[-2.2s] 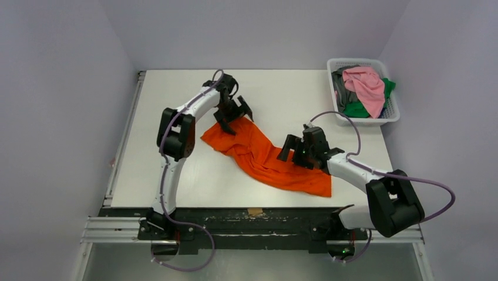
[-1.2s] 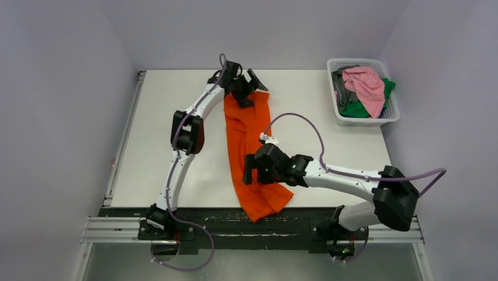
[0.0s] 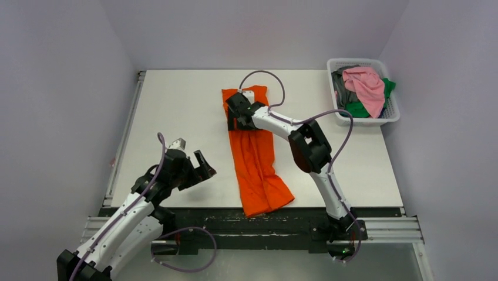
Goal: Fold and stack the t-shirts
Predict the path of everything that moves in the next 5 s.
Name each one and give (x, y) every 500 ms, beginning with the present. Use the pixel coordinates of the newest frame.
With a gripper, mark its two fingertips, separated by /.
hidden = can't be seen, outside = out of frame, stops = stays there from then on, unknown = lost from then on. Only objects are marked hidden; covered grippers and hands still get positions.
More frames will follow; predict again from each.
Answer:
orange t-shirt: (254, 153) (255, 130) (255, 130) (255, 130) (255, 132) (252, 144) (250, 139) (249, 126) (249, 122) stops
robot's left gripper: (196, 180)/(214, 172) (209, 182)/(227, 176) (234, 188)/(247, 185) (249, 188)/(250, 188) (246, 190)/(246, 190) (234, 207)/(234, 207) (232, 188)/(232, 188) (233, 145)/(233, 145) (230, 127)/(230, 127) (219, 123)/(238, 116) (224, 161)/(236, 158)
robot's right gripper: (235, 127)/(255, 127) (235, 103)/(253, 107) (261, 114)/(281, 117) (282, 164)/(299, 168) (288, 178)/(289, 179) (282, 201)/(282, 201) (275, 185)/(275, 185) (271, 137)/(271, 137) (270, 121)/(270, 121) (262, 109)/(275, 112) (273, 149)/(281, 151)

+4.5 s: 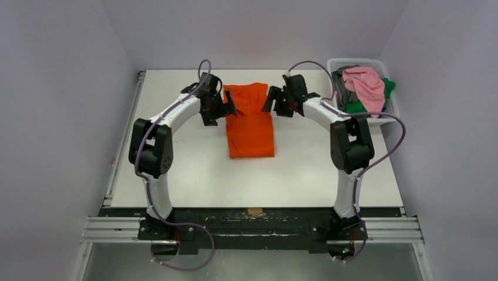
orange t-shirt: (249, 120) (249, 120) (249, 120) (248, 126) (246, 142) (244, 156) (242, 150) (242, 144) stops
robot's left gripper: (219, 124)/(237, 116) (225, 163)/(235, 159) (234, 159)/(234, 159) (234, 159)/(234, 159) (230, 182)/(230, 182) (228, 202)/(228, 202) (223, 170)/(223, 170) (216, 144)/(216, 144) (209, 131)/(218, 127) (210, 136)/(228, 129) (229, 156)/(246, 150)
robot's right gripper: (263, 110)/(276, 113) (273, 151)/(281, 153) (271, 153)/(275, 154) (268, 157)/(268, 157) (275, 175)/(275, 175) (275, 189)/(275, 189) (265, 151)/(265, 151) (259, 125)/(259, 125) (253, 115)/(255, 116) (250, 113)/(264, 117) (233, 114)/(244, 119)

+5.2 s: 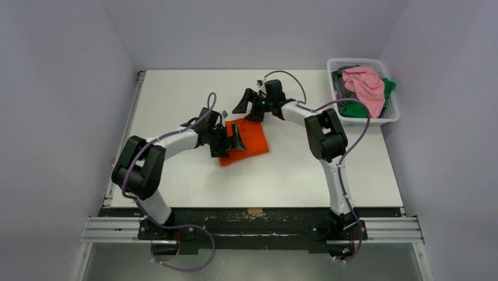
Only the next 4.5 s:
orange t-shirt: (243, 141) (242, 141) (242, 140) (242, 140) (243, 140) (231, 133) (203, 112) (169, 97) (160, 95) (160, 95)
robot's left gripper: (228, 156)/(245, 151) (219, 148)/(236, 142) (220, 135)/(236, 127) (208, 129)/(227, 121) (211, 148)/(222, 144) (211, 131)/(211, 131) (180, 101)/(180, 101) (141, 91)/(141, 91) (141, 87)/(148, 84) (128, 68)/(149, 59)
robot's right gripper: (234, 112)/(245, 117) (241, 110)/(252, 114) (246, 143)/(255, 148) (254, 133)/(267, 136) (273, 139)/(289, 142) (278, 140)/(294, 143) (286, 139)/(304, 142) (289, 141)/(307, 144) (290, 142)/(309, 146) (292, 140)/(313, 144)

